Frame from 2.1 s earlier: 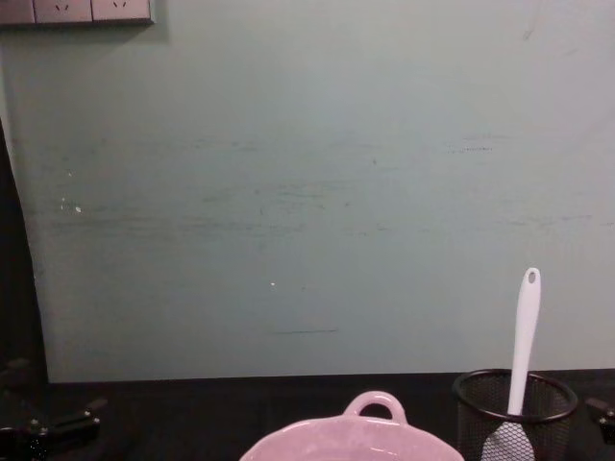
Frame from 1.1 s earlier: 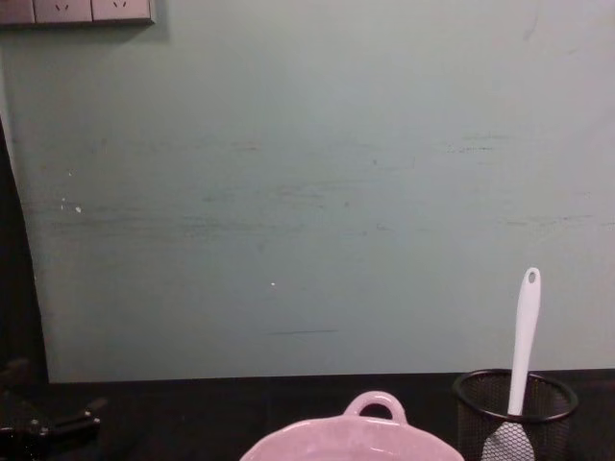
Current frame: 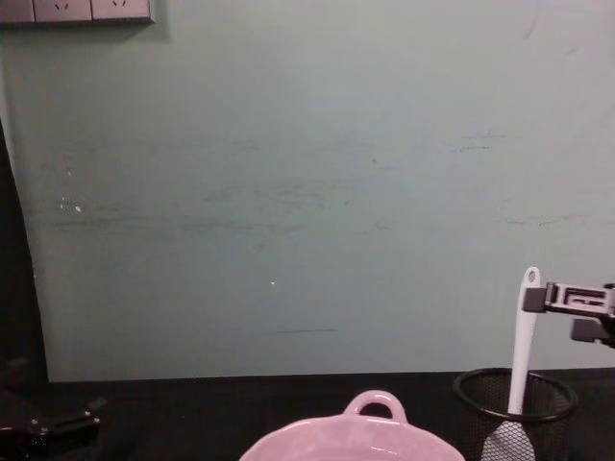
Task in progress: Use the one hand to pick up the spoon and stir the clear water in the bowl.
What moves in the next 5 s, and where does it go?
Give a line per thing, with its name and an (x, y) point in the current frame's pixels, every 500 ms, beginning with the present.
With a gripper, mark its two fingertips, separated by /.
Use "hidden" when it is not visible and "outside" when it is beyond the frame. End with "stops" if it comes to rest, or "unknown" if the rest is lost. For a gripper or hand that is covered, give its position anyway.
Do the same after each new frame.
white silicone spatula spoon: (517, 394) (517, 394) (517, 394) (517, 393) (522, 361) (519, 246) (431, 200) (372, 302) (355, 375) (308, 405) (324, 386)
robot's right gripper: (527, 300)/(574, 326) (489, 294)/(534, 316) (495, 297)/(531, 314) (509, 303)/(524, 310) (516, 284)/(523, 285) (512, 139)/(519, 139) (406, 98)/(412, 99) (361, 216)/(368, 214) (350, 293)/(356, 288) (297, 310)/(304, 305) (303, 297)/(311, 291)

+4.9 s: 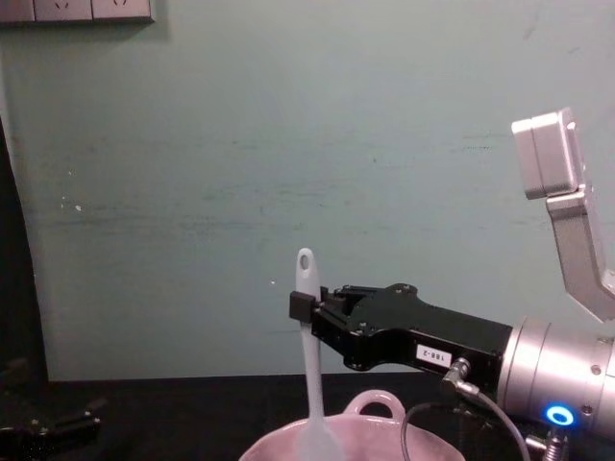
white silicone spatula spoon: (314, 388) (364, 376) (388, 390) (338, 401) (322, 390) (339, 369) (379, 373) (351, 395) (314, 397) (330, 403) (346, 410)
robot's right gripper: (296, 302)/(304, 296) (344, 294)/(352, 288) (372, 297)/(379, 292) (328, 315)/(336, 309) (283, 304)/(291, 299) (317, 282)/(325, 278) (363, 284)/(371, 279) (330, 302)/(338, 297) (287, 291)/(296, 286) (330, 272)/(339, 268) (371, 275)/(379, 271)

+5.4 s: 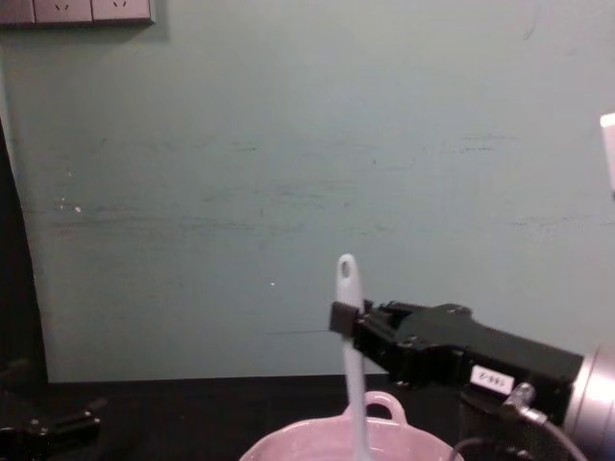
white silicone spatula spoon: (358, 415) (349, 396) (339, 377) (350, 393) (360, 409) (317, 405) (319, 378) (352, 365) (332, 387) (330, 379) (348, 355)
robot's right gripper: (337, 314)/(346, 309) (283, 310)/(292, 305) (318, 292)/(327, 288) (365, 293)/(374, 289) (343, 306)/(351, 302) (289, 309)/(297, 306) (303, 287)/(311, 284) (344, 277)/(352, 274) (338, 287)/(346, 283) (280, 294)/(288, 290) (325, 268)/(334, 264)

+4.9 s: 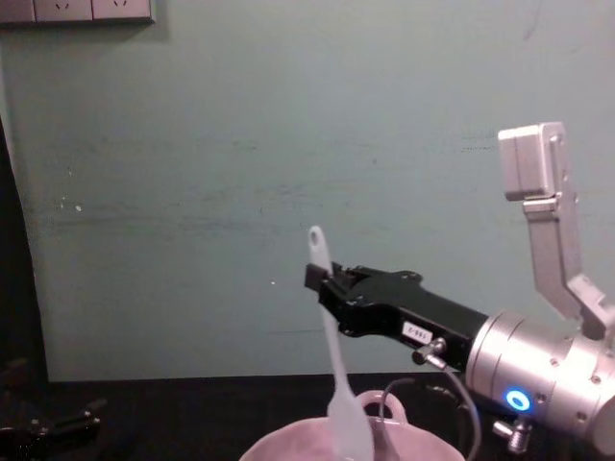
white silicone spatula spoon: (336, 357) (383, 361) (349, 387) (340, 374) (332, 360) (314, 378) (297, 395) (297, 395) (320, 383) (337, 390) (300, 403)
robot's right gripper: (312, 273)/(321, 270) (359, 274)/(367, 270) (325, 287)/(333, 283) (274, 290)/(283, 286) (306, 275)/(315, 272) (355, 272)/(363, 268) (298, 301)/(307, 297) (259, 302)/(269, 298) (320, 285)/(329, 281) (349, 276)/(357, 272) (268, 306)/(278, 302)

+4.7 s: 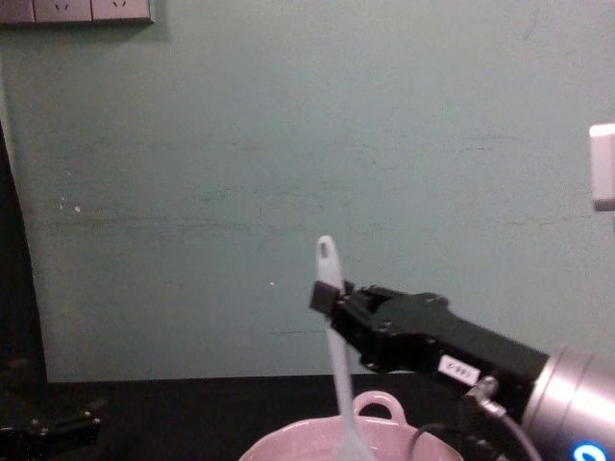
white silicone spatula spoon: (344, 393) (293, 403) (338, 388) (394, 379) (411, 385) (412, 396) (357, 407) (325, 388) (369, 372) (387, 347) (455, 266)
robot's right gripper: (321, 291)/(330, 287) (252, 306)/(262, 302) (307, 294)/(316, 291) (361, 286)/(370, 283) (384, 291)/(392, 287) (403, 295)/(410, 291) (337, 308)/(345, 305) (311, 293)/(320, 290) (361, 290)/(370, 286) (372, 260)/(380, 259) (482, 152)/(489, 155)

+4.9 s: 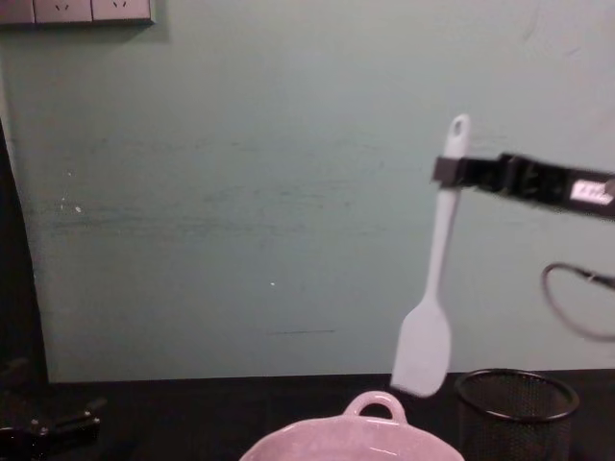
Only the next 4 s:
white silicone spatula spoon: (435, 266) (534, 264) (523, 341) (520, 372) (520, 391) (522, 393) stops
robot's right gripper: (445, 167)/(452, 169) (549, 175)/(556, 179) (533, 254)/(540, 258) (525, 300)/(532, 304) (522, 303)/(531, 308) (508, 296)/(539, 313) (504, 326)/(559, 324) (563, 334)/outside outside

